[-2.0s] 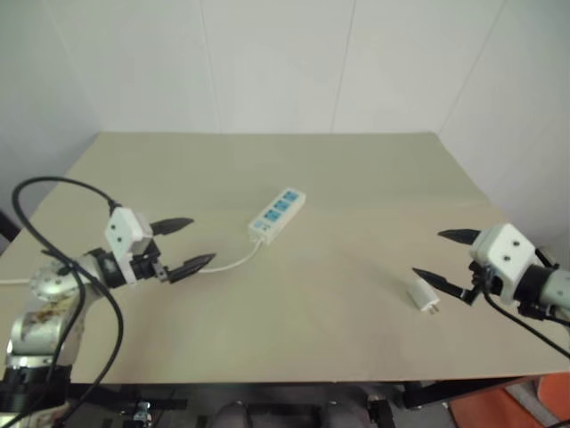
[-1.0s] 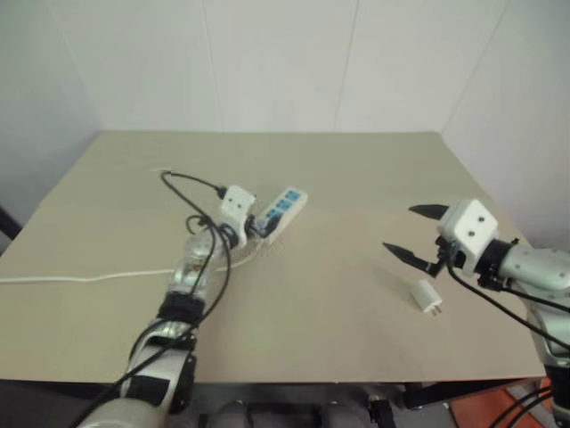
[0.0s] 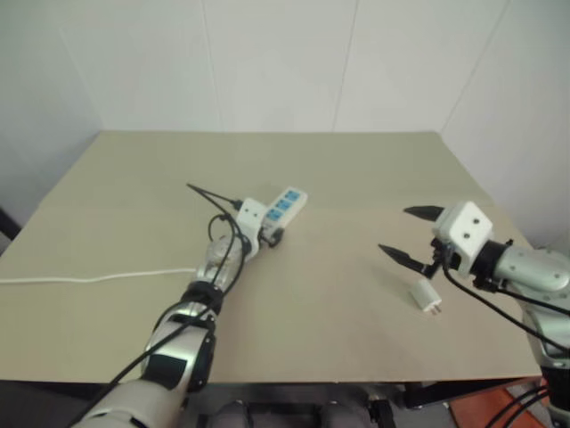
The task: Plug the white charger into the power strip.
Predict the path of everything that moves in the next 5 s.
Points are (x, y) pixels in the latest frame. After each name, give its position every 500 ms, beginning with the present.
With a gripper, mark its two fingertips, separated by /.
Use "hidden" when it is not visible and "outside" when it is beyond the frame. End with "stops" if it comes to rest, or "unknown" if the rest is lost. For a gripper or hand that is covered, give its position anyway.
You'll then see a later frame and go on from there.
white power strip with blue sockets: (279, 215) (285, 233) (292, 251) (302, 270) (310, 285) stops
white charger: (427, 296) (427, 296) (427, 296) (427, 296) (427, 296) (427, 296) (427, 296) (427, 296) (427, 296) (421, 287) (403, 260)
left gripper: (255, 218)/(282, 229) (260, 229)/(281, 248) (265, 239)/(280, 266) (273, 253)/(281, 287) (281, 269)/(290, 302) stops
right gripper: (403, 210)/(378, 244) (404, 211)/(379, 246) (405, 213)/(380, 248) (411, 217)/(387, 252) (451, 220)/(419, 246) (431, 242)/(413, 258) (411, 265)/(404, 274) (414, 275)/(403, 286) (416, 286)/(402, 298) (409, 278)/(396, 289) (392, 251)/(380, 260)

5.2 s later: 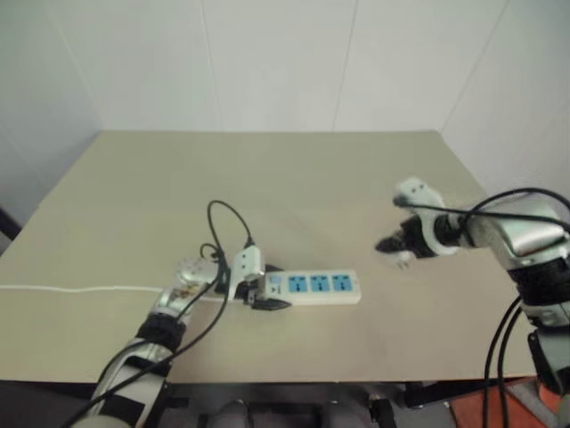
white charger: (396, 249) (332, 234) (299, 253) (285, 266) (285, 267) (286, 268) (290, 267) (294, 265) (289, 269) stops
right gripper: (385, 240)/(374, 248) (325, 219)/(317, 229) (292, 238)/(285, 251) (278, 252)/(271, 266) (279, 253)/(272, 267) (280, 254)/(273, 268) (284, 252)/(277, 267) (288, 251)/(281, 265) (282, 254)/(276, 269) (280, 256)/(274, 272) (280, 259)/(274, 274)

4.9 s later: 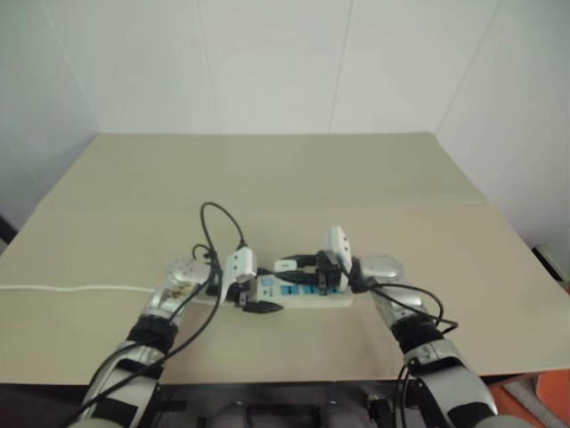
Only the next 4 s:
right gripper: (280, 259)/(274, 274) (281, 259)/(276, 275) (282, 260)/(278, 277) (279, 261)/(274, 278) (279, 261)/(274, 278) (281, 262)/(275, 279) (280, 263)/(274, 280) (292, 263)/(288, 288) (304, 262)/(301, 295)

